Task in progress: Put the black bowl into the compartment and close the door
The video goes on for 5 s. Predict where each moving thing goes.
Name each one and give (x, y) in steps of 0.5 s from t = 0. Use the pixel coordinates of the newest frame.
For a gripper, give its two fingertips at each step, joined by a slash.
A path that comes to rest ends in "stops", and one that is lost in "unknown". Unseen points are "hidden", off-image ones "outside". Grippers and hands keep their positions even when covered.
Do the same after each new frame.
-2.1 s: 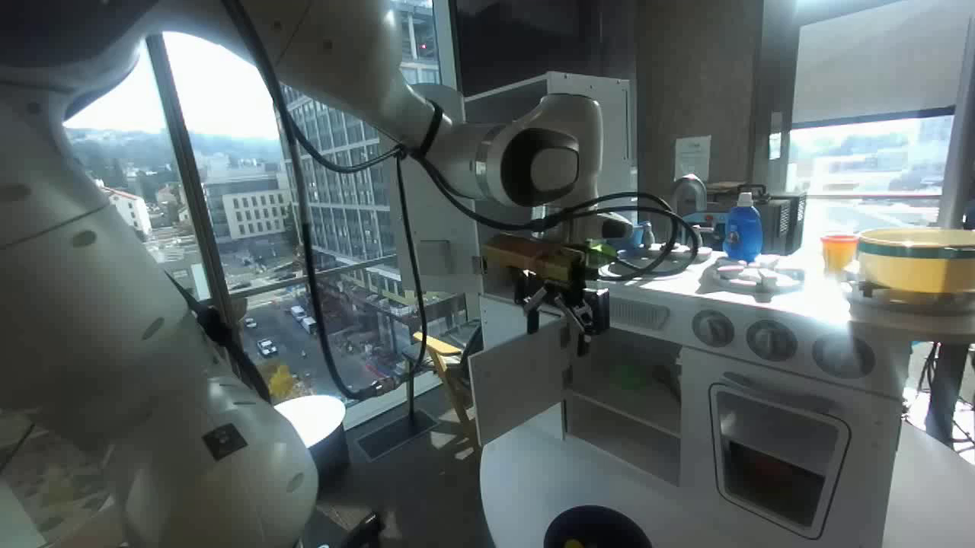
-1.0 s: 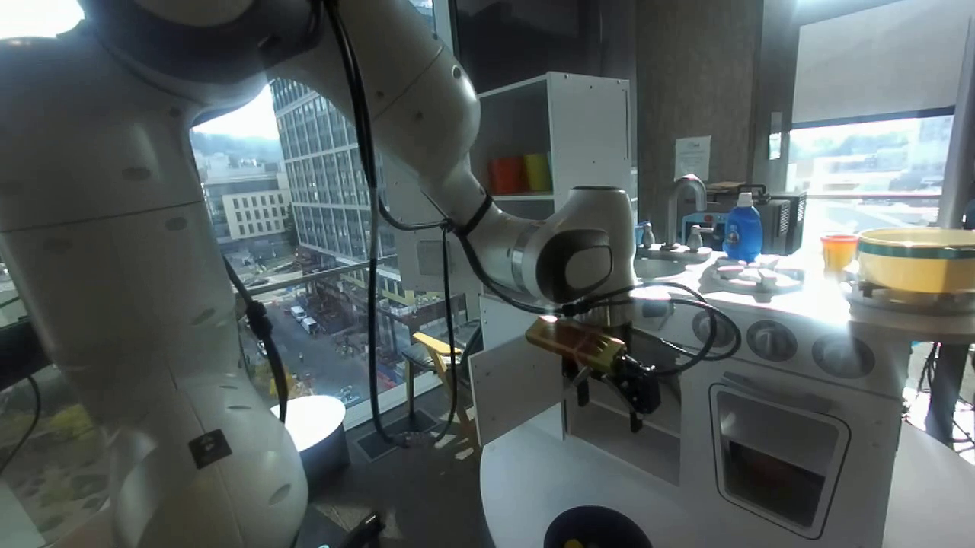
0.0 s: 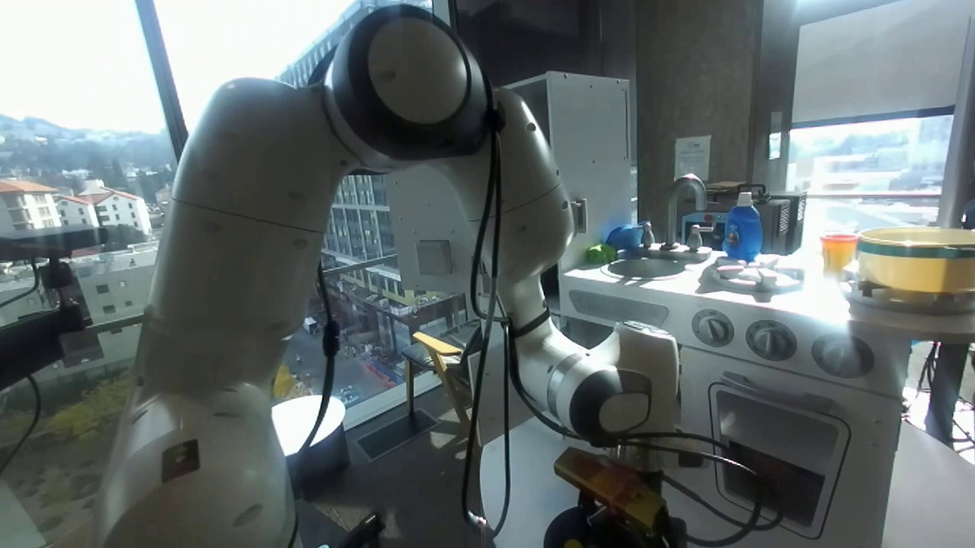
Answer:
black bowl: (599, 542) (599, 542) (599, 542) (601, 539) (605, 531) (607, 522) (610, 513) (616, 498) (626, 458) (612, 420) (604, 396)
gripper: outside/(598, 544) outside outside outside outside outside outside outside (641, 504)/(639, 501) (626, 462)/(624, 459) (605, 430)/(604, 428)

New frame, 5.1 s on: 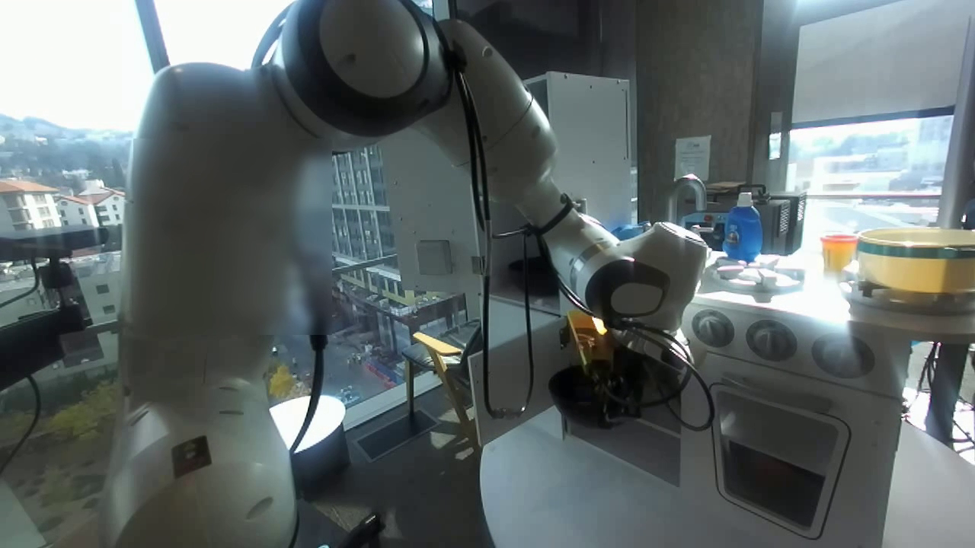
black bowl: (603, 393) (616, 382) (619, 381) (631, 382) stops
gripper: (604, 429)/(604, 427) (610, 417)/(610, 414) (608, 416)/(608, 414) (611, 411)/(611, 409) (614, 416)/(620, 398) (613, 413)/(629, 378) (628, 423)/(644, 384) (642, 427)/(659, 384) (625, 459)/(628, 406) (603, 437)/(585, 384) (527, 376)/(501, 337)

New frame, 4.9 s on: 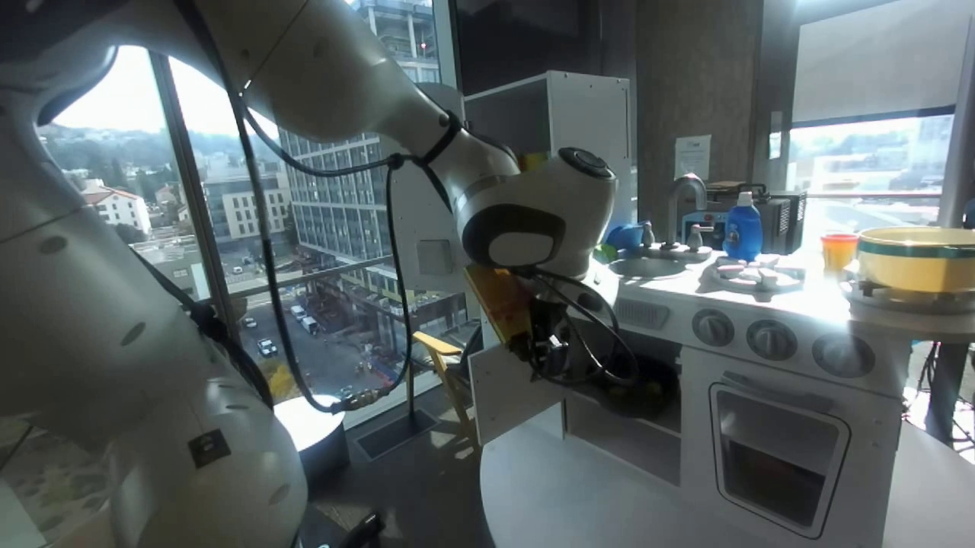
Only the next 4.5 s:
white cabinet door with gray handle: (519, 379) (519, 379) (519, 379) (519, 379) (518, 378) (527, 384) (558, 393) (590, 393) (614, 387) (616, 387)
gripper: (536, 380)/(511, 339) (500, 349)/(467, 323) (506, 323)/(471, 311) (524, 333)/(489, 326) (522, 339)/(487, 334) (544, 350)/(510, 345) (587, 359)/(551, 353) (614, 358)/(577, 348) (646, 347)/(608, 332) (701, 352)/(661, 326)

